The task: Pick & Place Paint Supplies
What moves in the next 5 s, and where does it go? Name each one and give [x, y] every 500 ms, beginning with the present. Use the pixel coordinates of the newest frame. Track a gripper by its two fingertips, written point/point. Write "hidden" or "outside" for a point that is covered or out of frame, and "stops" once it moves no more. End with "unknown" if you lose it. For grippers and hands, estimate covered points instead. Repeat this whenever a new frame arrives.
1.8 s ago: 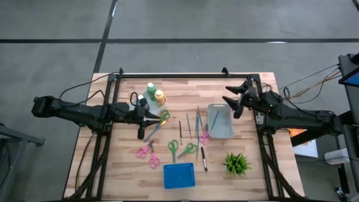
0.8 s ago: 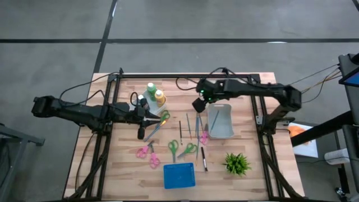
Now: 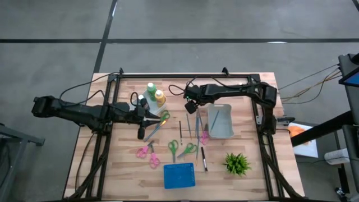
grey plastic bin: [220, 121] [220, 121] [220, 121] [221, 121] [221, 121] [221, 121] [220, 121] [228, 120] [240, 117] stops
pink scissors: [205, 135] [205, 135] [205, 135] [205, 135] [205, 135] [205, 135] [205, 135] [215, 135] [230, 135] stops
thin grey-blue paintbrush: [200, 120] [200, 120] [200, 120] [201, 120] [201, 120] [200, 120] [200, 120] [203, 118] [207, 116] [207, 116] [206, 113]
teal paintbrush: [214, 121] [214, 121] [214, 122] [214, 122] [214, 122] [214, 122] [214, 122] [221, 121] [237, 119] [243, 119] [243, 119]
robot's right gripper: [194, 104]/[201, 99] [198, 107]/[205, 102] [197, 109]/[204, 103] [197, 110]/[203, 104] [198, 111]/[202, 104] [198, 109]/[203, 102] [198, 109]/[203, 103] [198, 109]/[199, 108] [198, 108]/[198, 108] [197, 107]/[197, 107] [196, 105]/[196, 105]

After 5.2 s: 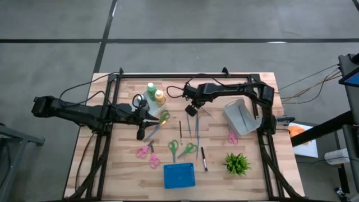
grey plastic bin: [242, 117] [242, 117] [242, 117] [242, 117] [242, 117] [242, 117] [242, 117] [242, 117] [242, 117] [239, 117] [233, 115]
thin grey-blue paintbrush: [205, 111] [218, 108] [227, 109] [233, 113] [238, 117] [240, 119] [240, 120] [240, 121] [239, 121] [236, 120] [230, 118]
teal paintbrush: [243, 119] [243, 119] [243, 119] [243, 119] [243, 119] [243, 119] [243, 119] [243, 119] [243, 119] [239, 118] [232, 117]
robot's right gripper: [196, 103]/[196, 103] [203, 98]/[204, 98] [224, 98]/[224, 98] [235, 104]/[235, 104] [234, 109]/[234, 109] [234, 112]/[234, 112] [233, 112]/[233, 112] [231, 113]/[234, 111] [227, 114]/[230, 112] [222, 113]/[224, 111] [213, 112]/[216, 110]

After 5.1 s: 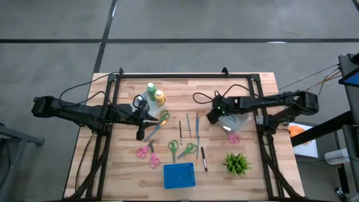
grey plastic bin: [232, 114] [226, 114] [220, 113] [220, 113] stops
thin grey-blue paintbrush: [229, 118] [223, 118] [218, 118] hidden hidden hidden hidden hidden hidden hidden [214, 116]
teal paintbrush: [231, 116] [226, 117] [220, 117] hidden hidden hidden hidden hidden hidden hidden [215, 114]
robot's right gripper: [211, 112]/[214, 110] [203, 110]/[205, 108] [203, 108]/[206, 105] [200, 108]/[202, 105] [199, 120]/[201, 117] [197, 125]/[201, 123] [197, 126]/[200, 124] [195, 126]/[198, 123] [195, 129]/[199, 127] [196, 130]/[199, 129] [197, 131]/[201, 130]

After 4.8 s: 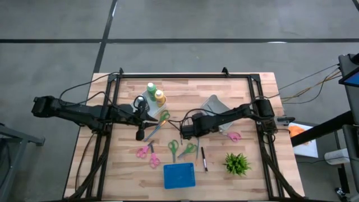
robot's right gripper: [196, 130]/[200, 130] [197, 131]/[201, 130] [198, 131]/[198, 131] [198, 131]/[198, 131] [198, 130]/[198, 129] [198, 123]/[198, 123] [207, 115]/[208, 115] [219, 112]/[219, 112] [221, 113]/[222, 113] [222, 118]/[222, 117] [221, 118]/[221, 117]

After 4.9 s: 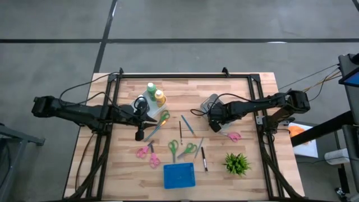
robot's right gripper: [221, 118]/[221, 118] [219, 119]/[222, 117] [218, 117]/[221, 115] [210, 111]/[212, 109] [197, 119]/[199, 116] [191, 124]/[194, 121] [190, 126]/[192, 123] [189, 126]/[192, 124] [190, 127]/[192, 124] [190, 127]/[192, 124] [191, 127]/[191, 127]

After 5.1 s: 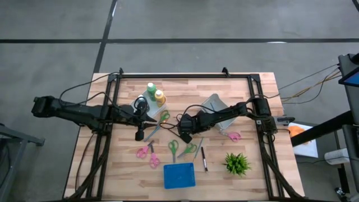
blue paintbrush with orange tip: [191, 127] hidden hidden hidden hidden hidden hidden hidden [215, 119] stops
robot's right gripper: [191, 127]/[191, 127] [191, 126]/[191, 126] [194, 119]/[194, 118] [206, 112]/[207, 112] [218, 112]/[218, 111] [219, 114]/[219, 114] [218, 114]/[219, 114] [217, 115]/[219, 114] [216, 114]/[217, 112] [203, 109]/[205, 107] [191, 121]/[192, 119]

